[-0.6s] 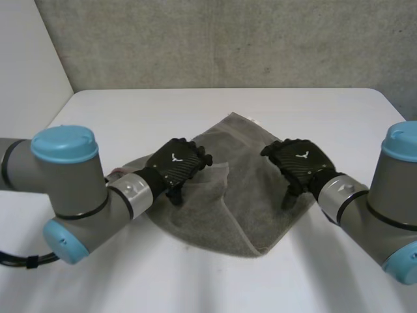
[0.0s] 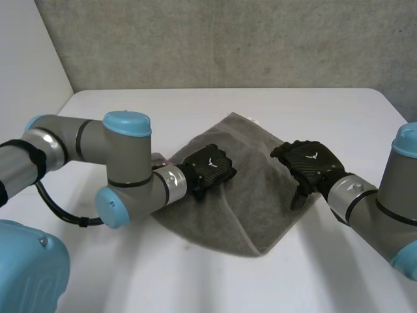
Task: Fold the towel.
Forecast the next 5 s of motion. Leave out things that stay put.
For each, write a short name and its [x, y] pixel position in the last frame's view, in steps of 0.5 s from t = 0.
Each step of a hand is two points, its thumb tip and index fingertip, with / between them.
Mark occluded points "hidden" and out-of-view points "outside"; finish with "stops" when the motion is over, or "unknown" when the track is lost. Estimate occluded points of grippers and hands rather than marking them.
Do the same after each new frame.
gray towel: [226, 187] [212, 176] [200, 165] [195, 156] [196, 161] [200, 175] [186, 143] [183, 134] [188, 140] [198, 151] [229, 181]
left hand: [203, 198]/[233, 175] [179, 161]/[205, 138] [154, 131]/[178, 106] [128, 126]/[149, 98] [120, 121]/[138, 96] [126, 116]/[139, 98] [102, 130]/[112, 113] [94, 139]/[102, 122] [97, 145]/[104, 126] [97, 159]/[106, 139] [91, 205]/[104, 183]
right hand: [293, 209]/[272, 156] [290, 216]/[269, 162] [290, 210]/[271, 161] [305, 151]/[293, 126] [308, 127]/[297, 112] [302, 126]/[288, 112] [284, 135]/[268, 122] [288, 143]/[273, 130] [306, 152]/[295, 138] [332, 160]/[322, 143] [392, 162]/[366, 137]

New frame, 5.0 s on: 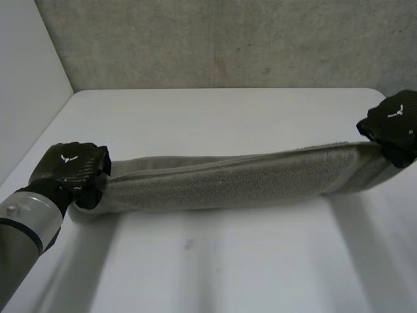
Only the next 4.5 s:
gray towel: [229, 181] [226, 181] [222, 181] [222, 181] [228, 182] [251, 185] [234, 188] [222, 190] stops
left hand: [91, 205]/[104, 183] [103, 190]/[116, 156] [114, 176]/[128, 130] [117, 174]/[132, 120] [108, 191]/[123, 134] [102, 197]/[117, 138] [98, 194]/[110, 135] [100, 189]/[111, 128] [107, 182]/[117, 118] [114, 175]/[123, 107]
right hand: [392, 162]/[366, 137] [373, 150]/[349, 117] [355, 138]/[332, 97] [349, 145]/[329, 104] [365, 180]/[348, 153] [359, 158]/[346, 140] [235, 195]/[207, 172] [181, 241]/[146, 216] [186, 245]/[157, 224] [190, 248]/[168, 232]

